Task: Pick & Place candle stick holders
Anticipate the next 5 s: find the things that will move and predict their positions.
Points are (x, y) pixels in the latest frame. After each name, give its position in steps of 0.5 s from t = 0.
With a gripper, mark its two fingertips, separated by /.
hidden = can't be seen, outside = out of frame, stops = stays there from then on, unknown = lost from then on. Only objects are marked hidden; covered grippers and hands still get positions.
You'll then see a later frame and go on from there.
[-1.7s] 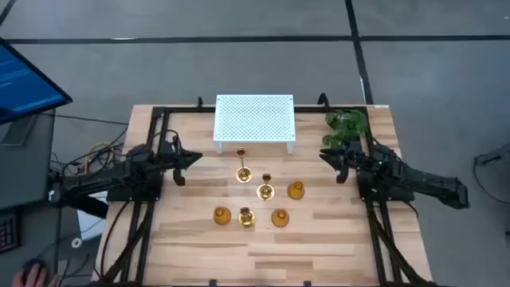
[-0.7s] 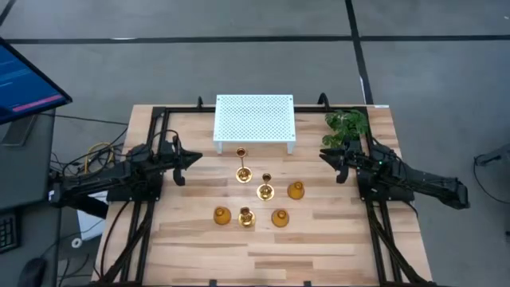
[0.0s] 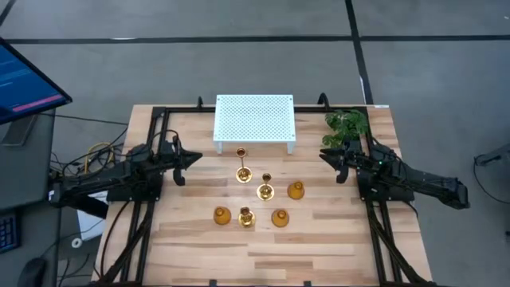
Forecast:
robot's left gripper: (202, 154)/(202, 155) (202, 152)/(202, 152) (189, 134)/(189, 135) (191, 118)/(191, 118) (190, 101)/(190, 101) (190, 103)/(191, 104) (190, 103)/(193, 107) stops
robot's right gripper: (319, 155)/(320, 151) (319, 155)/(320, 151) (319, 154)/(320, 151) (330, 147)/(329, 143) (345, 128)/(344, 125) (301, 147)/(302, 135) (260, 148)/(258, 134) (246, 157)/(242, 141) (241, 163)/(236, 146) (242, 164)/(238, 148) (244, 165)/(239, 150)

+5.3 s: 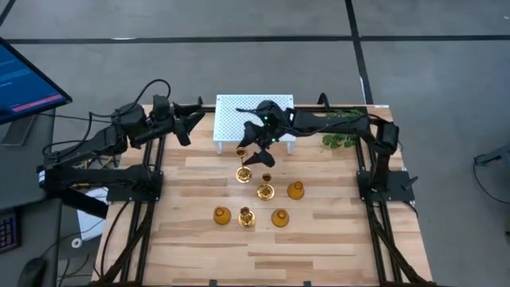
tall gold candlestick holder: (243, 166) (243, 166) (243, 166) (243, 166) (243, 166) (243, 166) (243, 166) (245, 169) (257, 145) (272, 115) (286, 84)
robot's left gripper: (190, 103)/(193, 109) (192, 103)/(196, 109) (195, 103)/(198, 109) (190, 101)/(194, 108) (184, 104)/(187, 109) (184, 107)/(187, 111) (186, 109)/(188, 112) (186, 109)/(188, 112) (187, 112)/(189, 114) (187, 121)/(189, 124) (179, 129)/(181, 132)
robot's right gripper: (243, 165)/(237, 151) (248, 165)/(241, 153) (245, 163)/(238, 150) (244, 165)/(237, 152) (241, 164)/(235, 152) (239, 165)/(234, 157) (239, 164)/(236, 159) (238, 164)/(237, 163) (239, 153)/(239, 152) (262, 104)/(262, 104) (278, 75)/(278, 74)

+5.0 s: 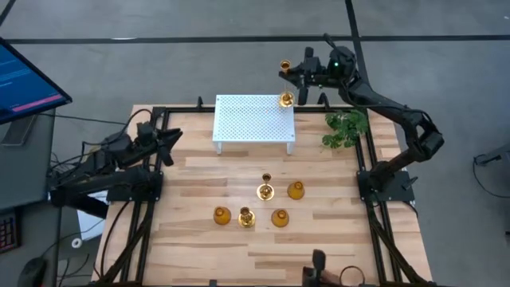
tall gold candlestick holder: (286, 84) (277, 87) (276, 85) (276, 87) (277, 88) (278, 89) stops
robot's right gripper: (278, 75)/(278, 74) (271, 76)/(271, 75) (270, 75)/(270, 74) (271, 75)/(271, 74) (271, 78)/(271, 77) (272, 78)/(272, 76) (272, 79)/(272, 77) (275, 76)/(276, 75) (276, 78)/(276, 76) (276, 81)/(277, 73) (285, 78)/(287, 68)

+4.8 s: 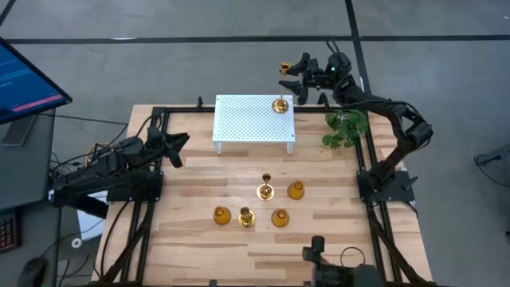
robot's left gripper: (187, 133)/(189, 135) (187, 133)/(189, 135) (186, 132)/(188, 134) (187, 132)/(188, 134) (196, 141)/(199, 146) (234, 154)/(235, 161) (250, 167)/(250, 174) (261, 170)/(260, 182) (266, 179)/(264, 190) (270, 178)/(269, 188) (270, 177)/(269, 187)
robot's right gripper: (279, 81)/(280, 71) (310, 83)/(315, 72) (314, 124)/(318, 113) (287, 169)/(288, 157) (282, 181)/(281, 169) (313, 147)/(314, 138) (349, 130)/(349, 129) (362, 126)/(362, 126) stops

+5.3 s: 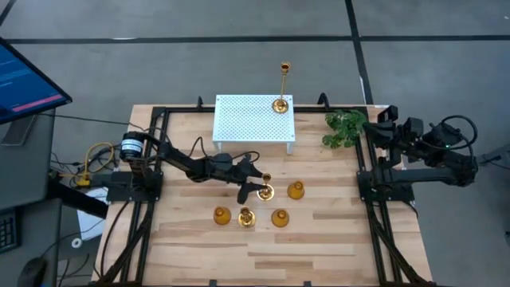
robot's left gripper: (270, 177)/(270, 187) (270, 177)/(270, 186) (268, 177)/(268, 186) (268, 182)/(267, 191) (269, 182)/(267, 191) (269, 182)/(267, 191) (269, 178)/(268, 187) (271, 183)/(270, 192) (271, 185)/(271, 187) (271, 185)/(271, 185) (268, 174)/(268, 175)

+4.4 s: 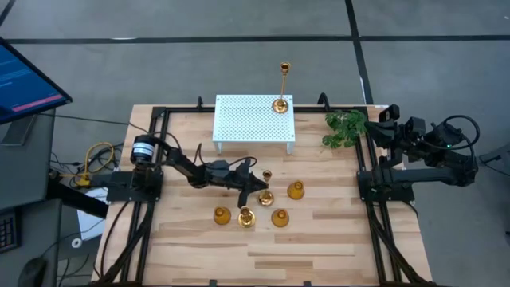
medium gold candlestick holder: (266, 190) (265, 182) (264, 174) (259, 151) (252, 124) (251, 110) (252, 98) stops
robot's left gripper: (271, 186)/(271, 186) (269, 176)/(269, 177) (265, 168)/(265, 169) (255, 146)/(255, 146) (245, 115)/(245, 115) (240, 87)/(240, 88) (252, 91)/(252, 92) stops

